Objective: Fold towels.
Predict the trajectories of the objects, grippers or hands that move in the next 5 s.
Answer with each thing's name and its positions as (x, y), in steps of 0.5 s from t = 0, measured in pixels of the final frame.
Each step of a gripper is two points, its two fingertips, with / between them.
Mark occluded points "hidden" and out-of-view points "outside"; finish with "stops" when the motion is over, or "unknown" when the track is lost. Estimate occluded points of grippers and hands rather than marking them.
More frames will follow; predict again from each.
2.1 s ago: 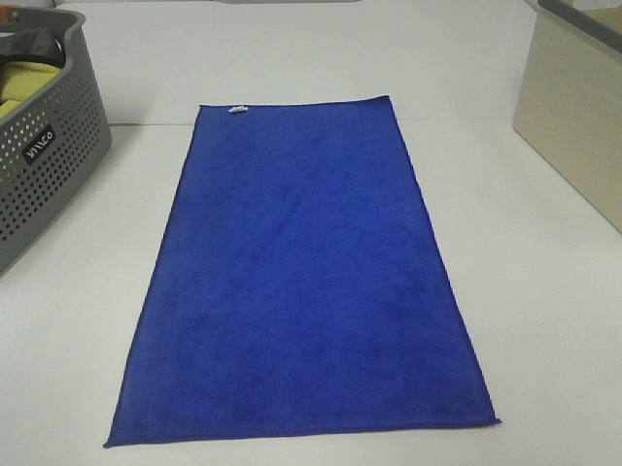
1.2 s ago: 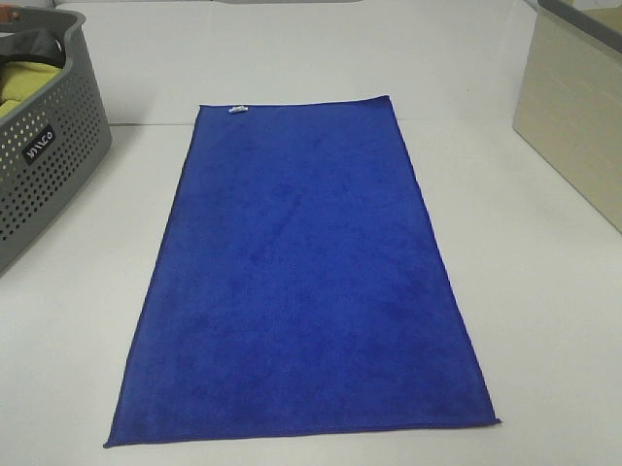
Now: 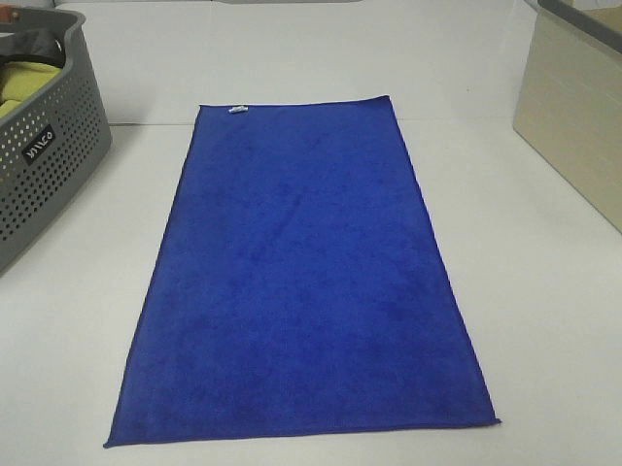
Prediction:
left gripper: outside outside outside outside outside outside outside (88, 302)/(36, 329) (121, 347)/(69, 370) (147, 365)/(95, 385) (164, 370)/(120, 390)
right gripper: outside outside outside outside outside outside outside (546, 279)/(597, 313) (491, 296)/(557, 329) (485, 321)/(547, 352) (469, 349)/(521, 377)

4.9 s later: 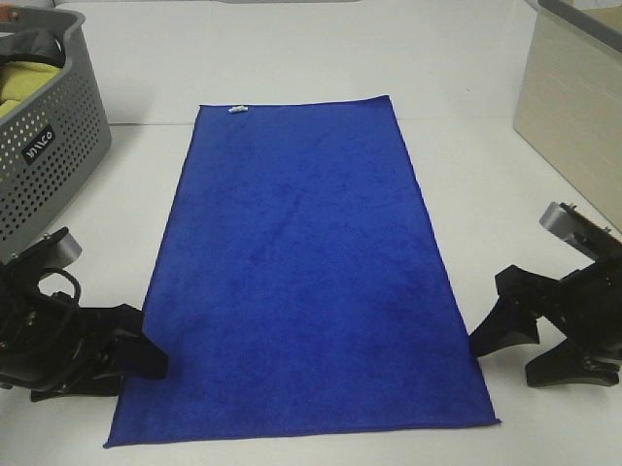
blue towel: (302, 280) (299, 285) (296, 290) (295, 286) (296, 260) (297, 235) (296, 210) (294, 187) stops
left gripper: (167, 367)/(119, 388) (156, 377)/(124, 394) (145, 387)/(130, 399) (141, 371)/(137, 380) (149, 304)/(146, 312) (158, 238)/(155, 244) (178, 166)/(174, 171) (192, 113)/(188, 117) (195, 111)/(190, 115) (208, 120)/(183, 126) (228, 154)/(190, 164)
right gripper: (471, 346)/(528, 376) (463, 358)/(501, 380) (455, 370)/(475, 384) (448, 358)/(455, 367) (442, 301)/(448, 308) (437, 243)/(441, 250) (414, 174)/(419, 178) (393, 120)/(398, 123) (385, 114)/(391, 118) (369, 124)/(401, 132) (369, 146)/(413, 160)

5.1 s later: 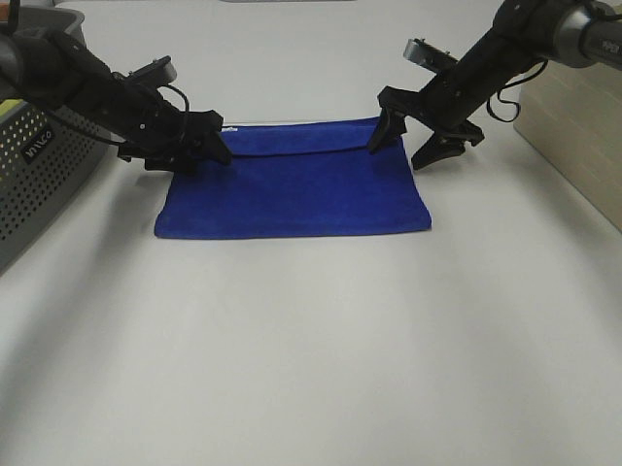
blue towel: (294, 183) (294, 183) (294, 183) (294, 183) (294, 183) (296, 186) (301, 217) (307, 251) (305, 225) (304, 204) (306, 206)
left gripper: (230, 160)/(192, 171) (203, 170)/(164, 183) (195, 188)/(155, 204) (188, 201)/(143, 218) (194, 206)/(153, 220) (201, 220)/(179, 222) (187, 259)/(182, 258) (183, 283)/(177, 280) (195, 225)/(189, 224) (205, 181)/(199, 181) (212, 187)/(201, 188)
right gripper: (370, 149)/(414, 165) (383, 138)/(429, 158) (393, 179)/(441, 197) (393, 179)/(440, 195) (389, 198)/(431, 210) (394, 208)/(417, 210) (423, 253)/(428, 254) (439, 290)/(445, 290) (426, 230)/(432, 230) (415, 183)/(421, 183) (414, 190)/(423, 191)

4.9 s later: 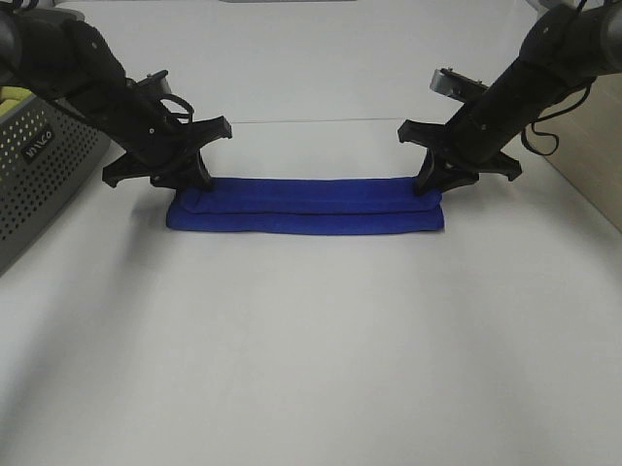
blue towel: (305, 206) (309, 207) (313, 207) (308, 208) (286, 207) (257, 200) (294, 195) (309, 203) (315, 212) stops
left gripper: (210, 187)/(202, 187) (222, 186)/(196, 192) (234, 185)/(189, 197) (231, 184)/(183, 196) (198, 182)/(178, 185) (174, 152)/(168, 150) (272, 126)/(264, 124) (345, 144)/(306, 159) (350, 69)/(309, 100) (272, 11)/(232, 44) (249, 27)/(207, 53)
right gripper: (415, 191)/(422, 191) (407, 185)/(434, 192) (398, 178)/(446, 193) (393, 174)/(454, 193) (393, 173)/(455, 193) (393, 173)/(456, 192) (393, 175)/(456, 195) (391, 175)/(455, 198) (374, 98)/(434, 138) (289, 122)/(341, 172) (294, 165)/(342, 213)

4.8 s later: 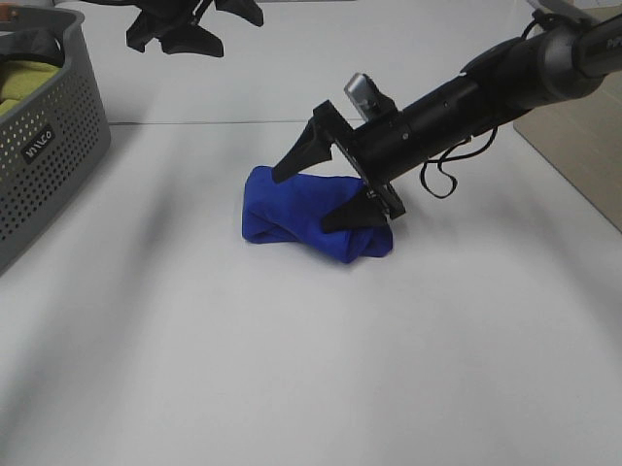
left gripper: (262, 21)/(223, 52) (229, 36)/(183, 54) (135, 22)/(76, 28) outside outside outside outside outside outside outside outside
right gripper: (275, 178)/(323, 226) (321, 145)/(372, 192) (411, 100)/(478, 131) (536, 178)/(587, 206) outside outside outside outside outside outside outside

